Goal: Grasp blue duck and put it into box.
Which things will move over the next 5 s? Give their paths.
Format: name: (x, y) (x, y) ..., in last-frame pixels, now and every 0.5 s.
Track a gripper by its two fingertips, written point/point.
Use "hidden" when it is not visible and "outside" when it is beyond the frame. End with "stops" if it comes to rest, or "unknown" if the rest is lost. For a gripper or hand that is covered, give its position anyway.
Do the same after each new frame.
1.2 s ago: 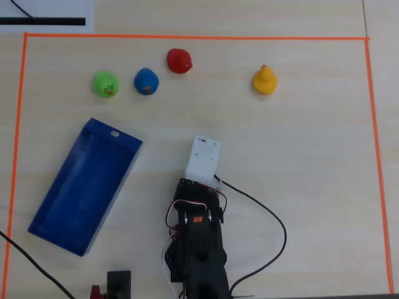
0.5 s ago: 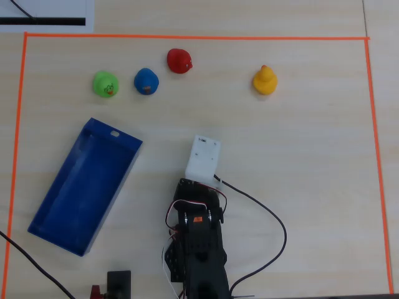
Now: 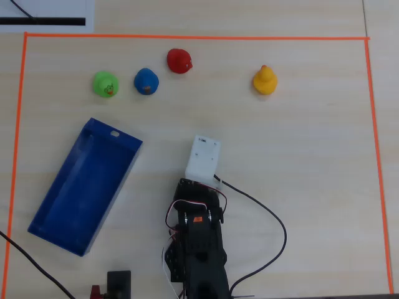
gripper: (193, 184)/(193, 184) (193, 184)/(193, 184) (193, 184)/(193, 184) (193, 184)/(193, 184) (193, 184)/(193, 184) (194, 185)/(194, 185) (184, 140)/(161, 131) (171, 102)/(144, 90) (160, 92)/(133, 80) (156, 88)/(130, 76) (156, 88)/(139, 79)

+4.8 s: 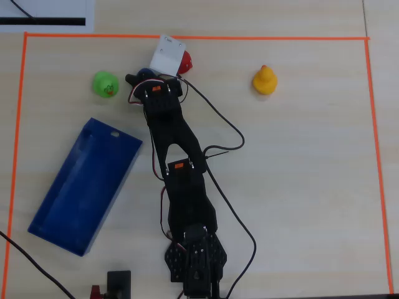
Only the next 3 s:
blue rubber duck: (147, 82) (147, 81) hidden hidden hidden hidden (104, 184)
gripper: (157, 90)/(131, 78) (156, 86)/(149, 82) (155, 110)/(149, 107) (104, 166)/(98, 165) (108, 174)/(81, 171) (160, 120)/(160, 119) (203, 147)/(203, 147)

